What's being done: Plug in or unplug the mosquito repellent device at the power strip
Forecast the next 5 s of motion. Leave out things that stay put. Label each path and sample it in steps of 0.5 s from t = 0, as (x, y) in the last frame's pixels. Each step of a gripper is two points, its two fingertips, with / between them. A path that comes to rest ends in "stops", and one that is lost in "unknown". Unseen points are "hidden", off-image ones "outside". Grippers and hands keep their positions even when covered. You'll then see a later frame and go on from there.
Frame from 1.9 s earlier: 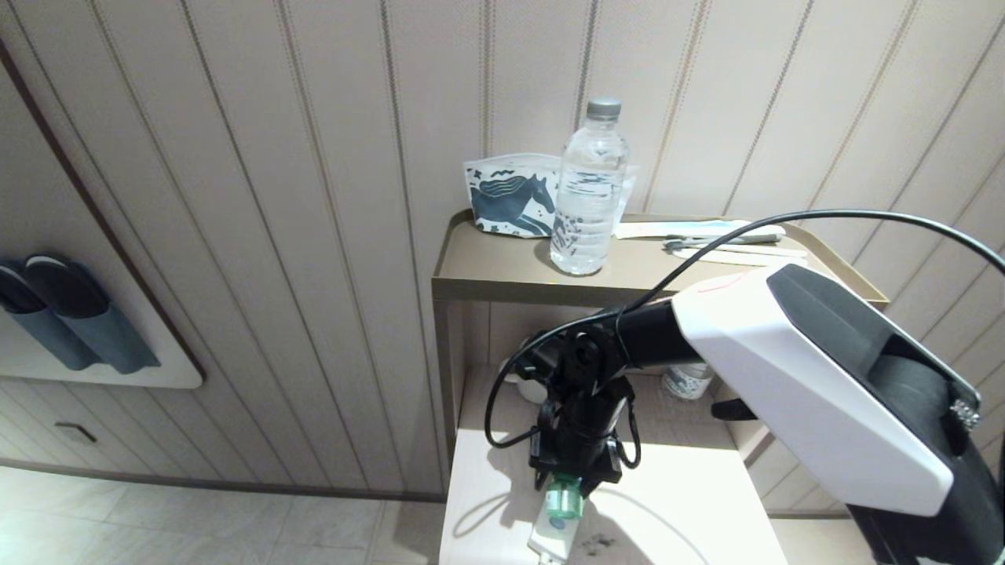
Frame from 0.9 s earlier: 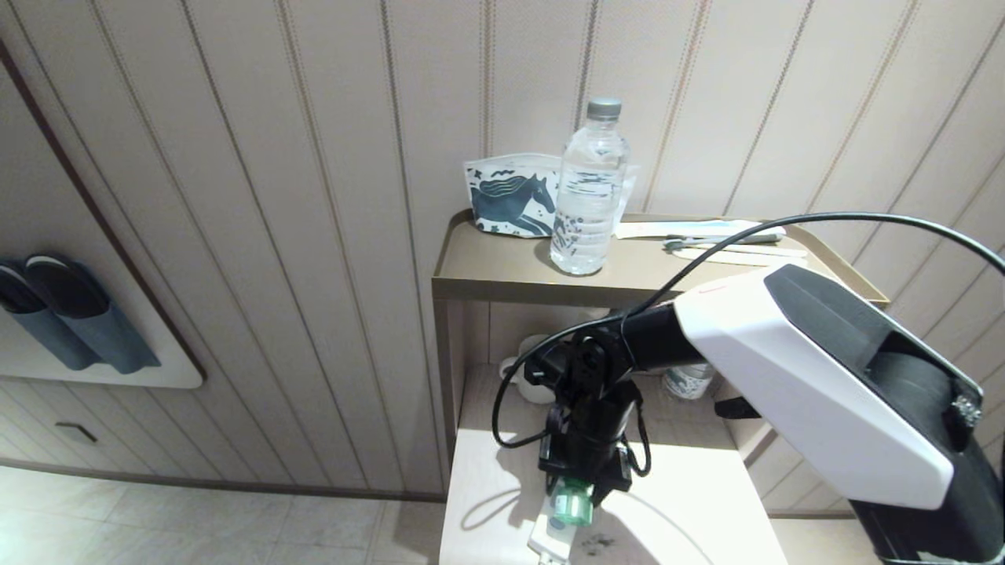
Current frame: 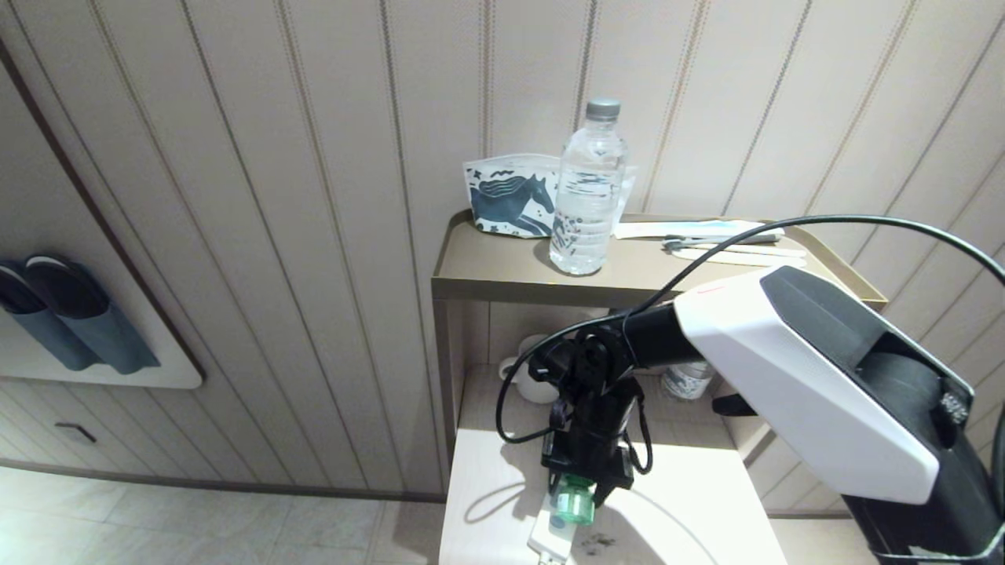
green mosquito repellent device: (576, 496) (573, 496) (573, 494) (575, 493) (579, 491) (588, 493) (590, 493) (591, 493) (594, 497) (601, 504) (610, 509)
white power strip: (564, 510) (563, 510) (563, 509) (564, 508) (569, 507) (579, 507) (579, 507) (580, 508) (583, 511) (590, 519) (599, 525)
robot's right gripper: (552, 490)/(590, 500) (549, 492)/(588, 502) (552, 492)/(591, 502) (557, 493)/(597, 504) (564, 491)/(603, 504) (576, 490)/(614, 506) (576, 491)/(614, 507) (576, 490)/(615, 507) (579, 492)/(618, 509) (585, 501)/(626, 518) (590, 506)/(632, 523)

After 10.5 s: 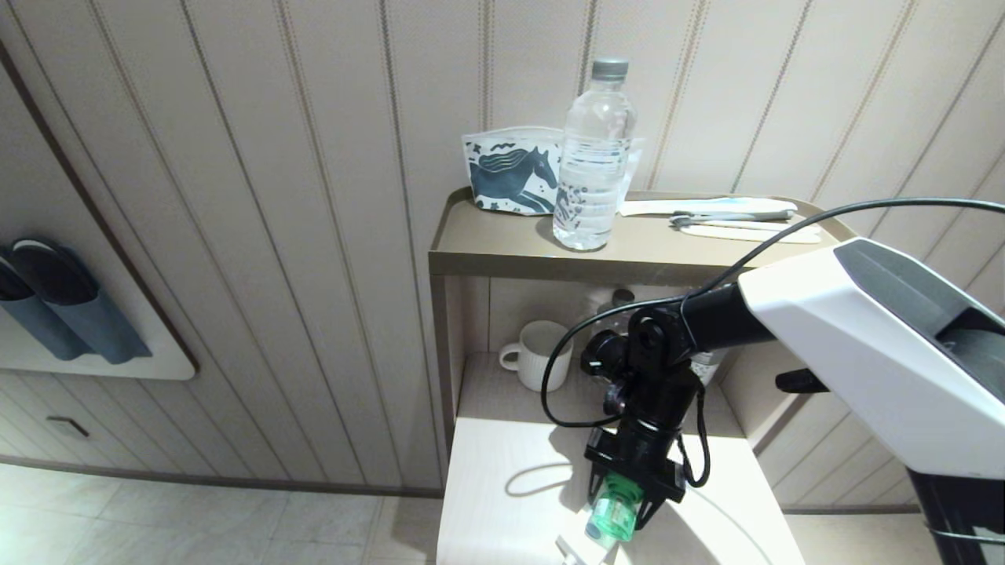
robot's right gripper: (598, 508)/(639, 529) (598, 504)/(639, 526) (590, 491)/(636, 515) (580, 478)/(646, 513) (582, 454)/(659, 488) (633, 443)/(696, 462) (728, 495)/(732, 496) (876, 502)/(880, 502) outside outside outside

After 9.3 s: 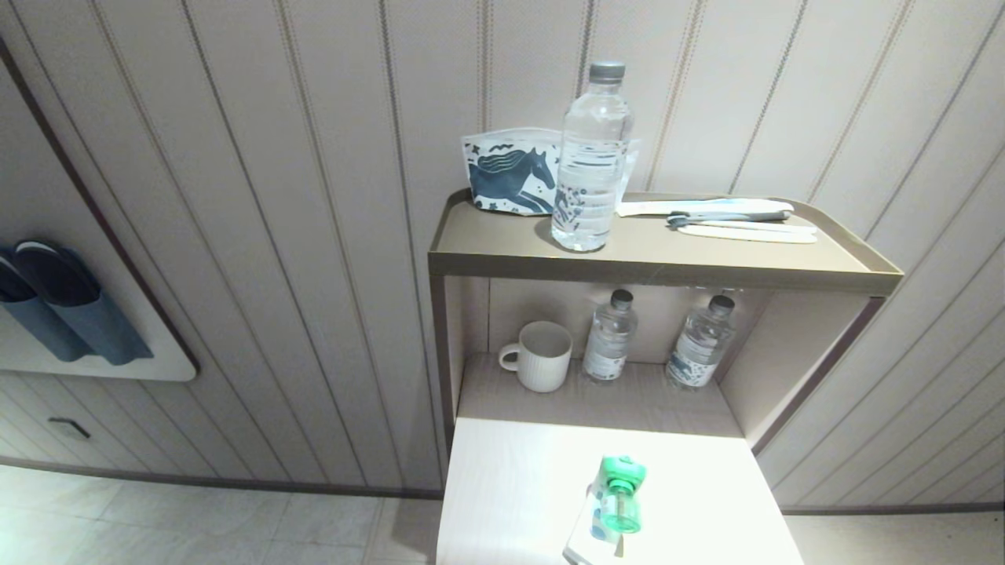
robot's left gripper: outside outside outside outside outside outside outside outside outside outside (133, 418)/(135, 418)
robot's right gripper: outside outside outside (811, 498)/(859, 484) (658, 492)/(741, 491) (609, 505)/(697, 511) (593, 500)/(678, 508) (586, 477)/(664, 490) (605, 482)/(648, 487) (606, 485)/(648, 490) (596, 481)/(638, 485)

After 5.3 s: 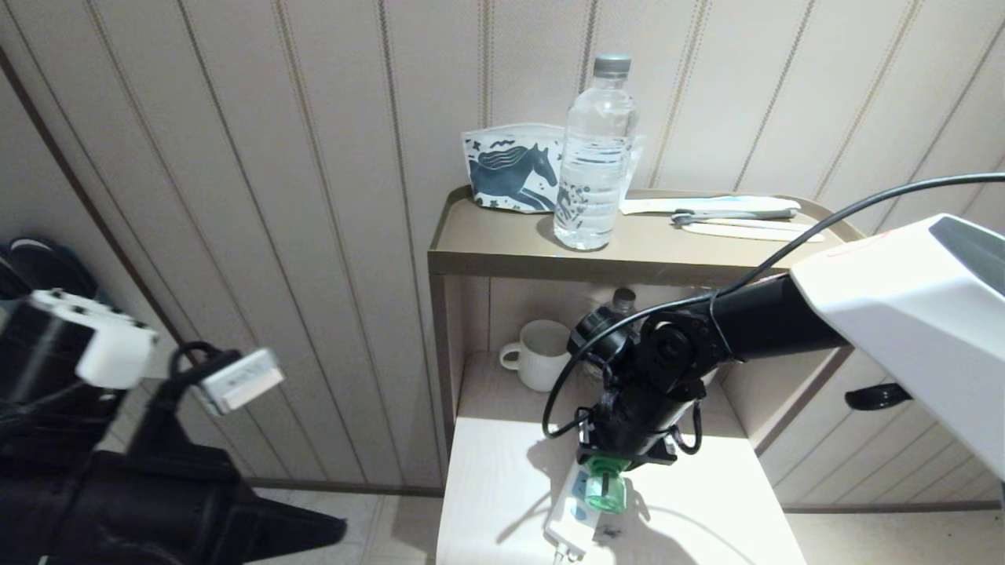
robot's left gripper: (340, 535)/(342, 536) (498, 556)/(500, 557) (532, 561)/(534, 562) (572, 556)/(573, 557) (590, 554)/(591, 555) (554, 515)/(556, 516) (567, 534)/(569, 535) (580, 547)/(582, 548) (570, 519)/(571, 519) (572, 516)/(574, 517) (570, 526)/(572, 527)

